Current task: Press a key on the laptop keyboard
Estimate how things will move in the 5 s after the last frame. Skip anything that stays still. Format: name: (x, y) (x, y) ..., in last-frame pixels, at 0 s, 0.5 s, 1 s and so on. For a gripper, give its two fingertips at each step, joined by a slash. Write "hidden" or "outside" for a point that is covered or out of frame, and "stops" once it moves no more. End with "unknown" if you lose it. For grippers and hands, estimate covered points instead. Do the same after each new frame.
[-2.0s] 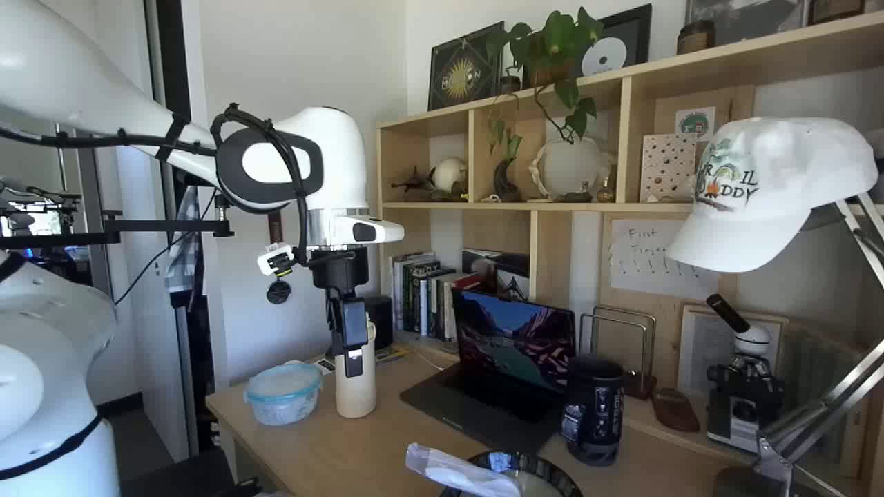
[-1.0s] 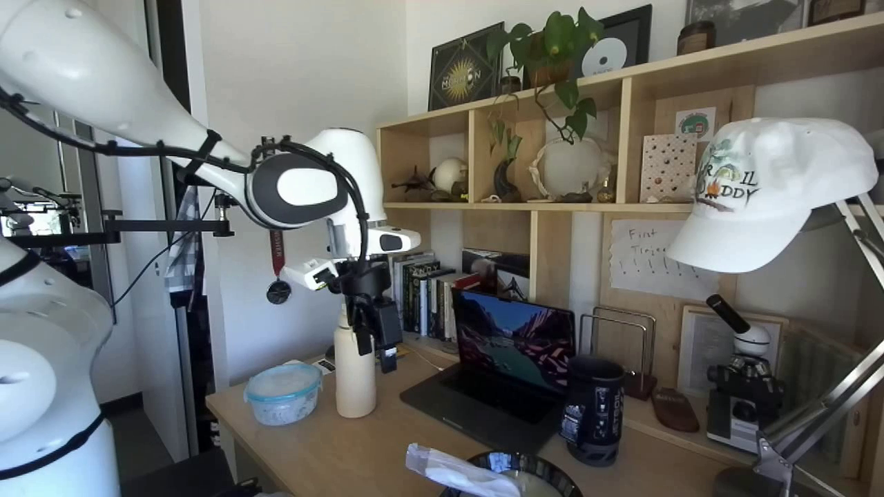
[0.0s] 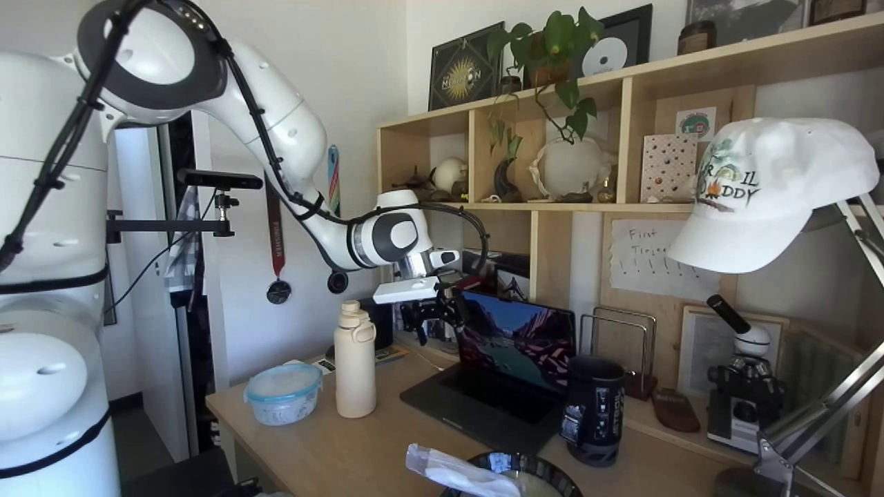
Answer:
gripper: (460, 340)/(426, 343) (465, 335)/(431, 341) (465, 334)/(431, 340) (474, 341)/(442, 345) (484, 355)/(460, 356) (485, 349)/(479, 350) (480, 358)/(479, 358) (477, 369)/(477, 369) (473, 379)/(473, 379) (470, 382)/(470, 382) (468, 388)/(468, 388)

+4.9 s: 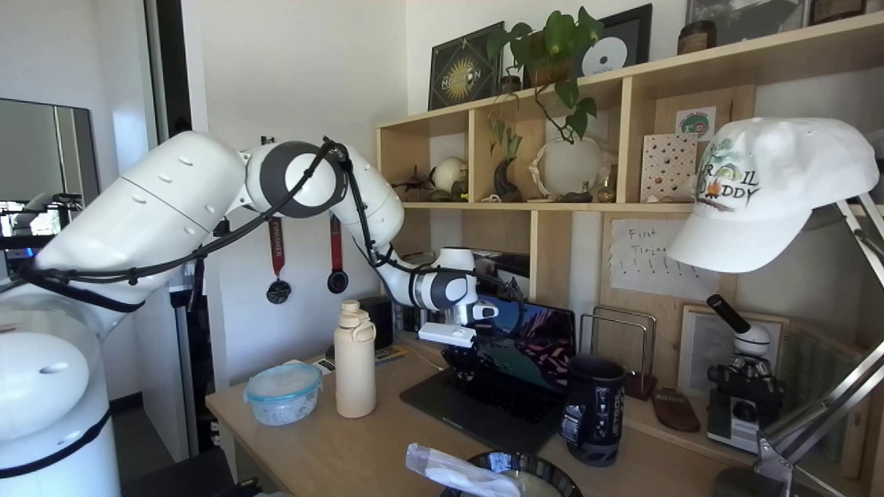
gripper: (469, 387)/(468, 387) (466, 392)/(466, 392) (470, 391)/(470, 391) (471, 391)/(471, 391) (471, 391)/(471, 391) (471, 390)/(471, 390) (471, 388)/(470, 387) (459, 361)/(458, 361) (457, 361)/(457, 361) (451, 384)/(451, 383) (457, 375)/(456, 375)

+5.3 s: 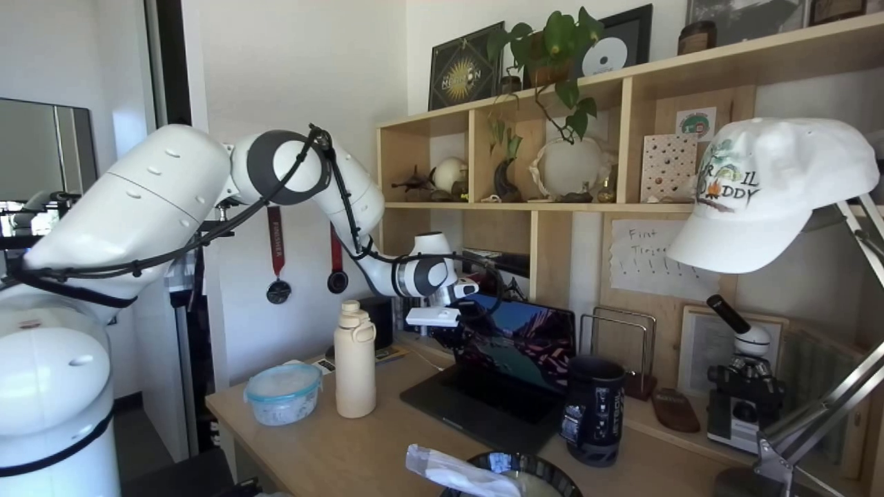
gripper: (461, 360)/(460, 360) (459, 366)/(458, 366) (447, 388)/(446, 388) (441, 398)/(441, 398) (444, 402)/(444, 402) (444, 404)/(444, 403) (445, 407)/(445, 407) (458, 391)/(457, 391) (468, 359)/(467, 359) (477, 322)/(477, 322) (487, 298)/(482, 298)

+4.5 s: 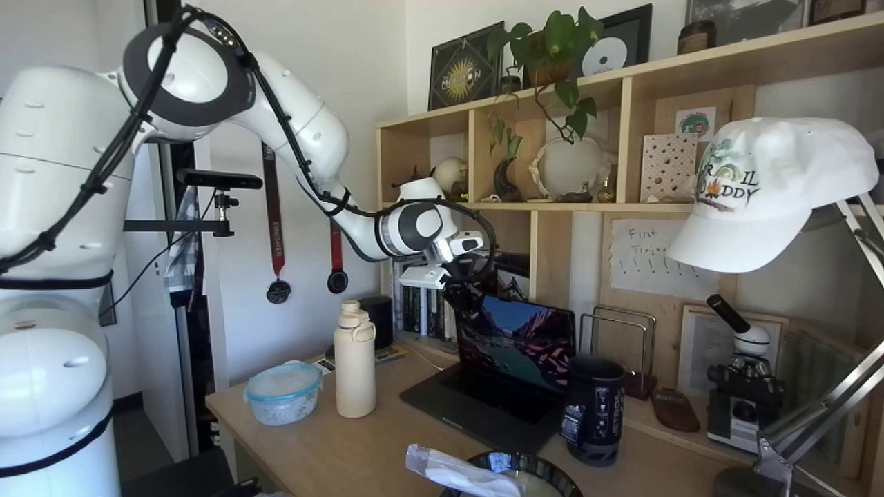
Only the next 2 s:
gripper: (476, 325)/(476, 325) (486, 299)/(483, 298) (449, 305)/(432, 302) (425, 312)/(406, 308) (430, 288)/(413, 287)

